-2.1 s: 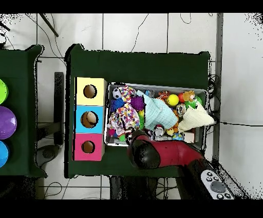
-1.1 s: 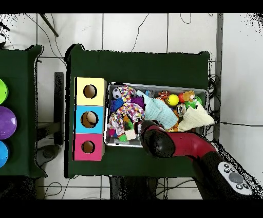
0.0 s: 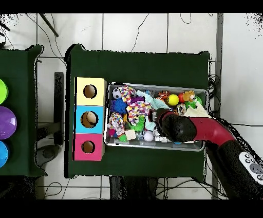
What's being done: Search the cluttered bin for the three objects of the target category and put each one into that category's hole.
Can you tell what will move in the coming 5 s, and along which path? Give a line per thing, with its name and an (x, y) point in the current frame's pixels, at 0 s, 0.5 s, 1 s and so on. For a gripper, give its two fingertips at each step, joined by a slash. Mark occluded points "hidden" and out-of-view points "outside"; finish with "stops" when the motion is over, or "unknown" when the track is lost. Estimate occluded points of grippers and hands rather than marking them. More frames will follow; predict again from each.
multicoloured polka-dot cloth: (139, 111) (147, 112) (163, 116) (175, 118) (172, 118) (161, 112) (156, 110) (155, 111) (156, 114) stops
gripper: (155, 110)/(155, 110) (164, 113)/(164, 113) (186, 123)/(186, 123) (195, 127)/(195, 127) (187, 127)/(187, 127) (156, 122)/(162, 119) (146, 119)/(153, 116) (146, 123)/(153, 120) (144, 138)/(151, 135) (139, 154)/(146, 150) (135, 155)/(142, 152)

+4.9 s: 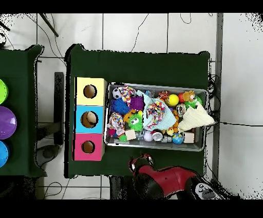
gripper: (135, 155)/(142, 152) (138, 154)/(145, 151) (147, 152)/(154, 150) (141, 151)/(149, 148) (135, 149)/(142, 147) (135, 149)/(142, 147) (135, 149)/(142, 147) (143, 150)/(151, 148) (144, 142)/(152, 140) (138, 130)/(145, 128) (136, 126)/(143, 123)

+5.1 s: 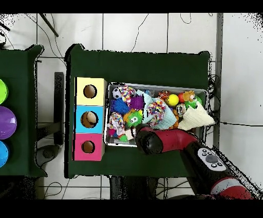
green spiky ball with eyes: (134, 119) (134, 119) (135, 119) (135, 118) (135, 117) (136, 116) (136, 114) (135, 116) (135, 118) stops
gripper: (136, 126)/(143, 124) (136, 125)/(143, 123) (139, 121)/(139, 121) (140, 121)/(140, 121) (141, 119)/(141, 119) (143, 117)/(143, 117) (143, 116)/(143, 116) (138, 116)/(146, 114) (137, 115)/(145, 114) (139, 113)/(147, 111) (139, 114)/(147, 112)

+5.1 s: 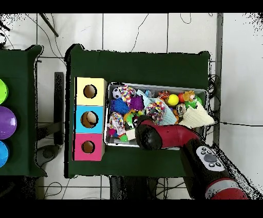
green spiky ball with eyes: (134, 119) (134, 120) (134, 120) (134, 121) (134, 120) (135, 119) (135, 121) (135, 121) (138, 121) (143, 120) (144, 120)
gripper: (139, 115)/(147, 113) (139, 121)/(147, 119) (138, 125)/(146, 123) (139, 127)/(146, 125) (136, 128)/(143, 126) (134, 126)/(141, 124) (136, 127)/(136, 127) (137, 127)/(137, 127) (142, 127)/(142, 127) (150, 125)/(150, 125) (146, 126)/(154, 124)

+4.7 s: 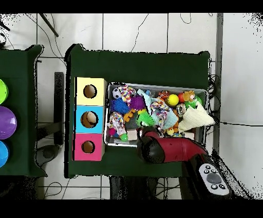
green spiky ball with eyes: (145, 120) (143, 120) (143, 120) (140, 121) (138, 121) stops
gripper: (150, 125)/(151, 125) (146, 126)/(154, 124) (145, 125)/(152, 123) (141, 127)/(149, 125) (135, 127)/(143, 125) (136, 127)/(143, 125) (138, 129)/(145, 127) (138, 129)/(146, 127) (142, 129)/(143, 129) stops

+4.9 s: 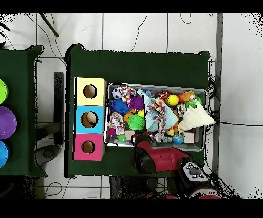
multicoloured polka-dot cloth: (157, 116) (158, 113) (159, 109) (159, 107) (159, 107) (158, 110) (158, 113) stops
green spiky ball with eyes: (136, 122) (136, 119) (136, 117) (134, 116) (133, 116) (134, 117) stops
light blue cloth: (159, 112) (158, 110) (157, 107) (157, 105) (157, 105) (157, 108) (158, 111) stops
gripper: (143, 129)/(143, 129) (145, 120)/(145, 120) (145, 118)/(145, 118) (141, 114)/(146, 113) (142, 115)/(148, 113) (143, 120)/(150, 118) (141, 133)/(148, 130) (139, 141)/(146, 139) (138, 141)/(146, 139) stops

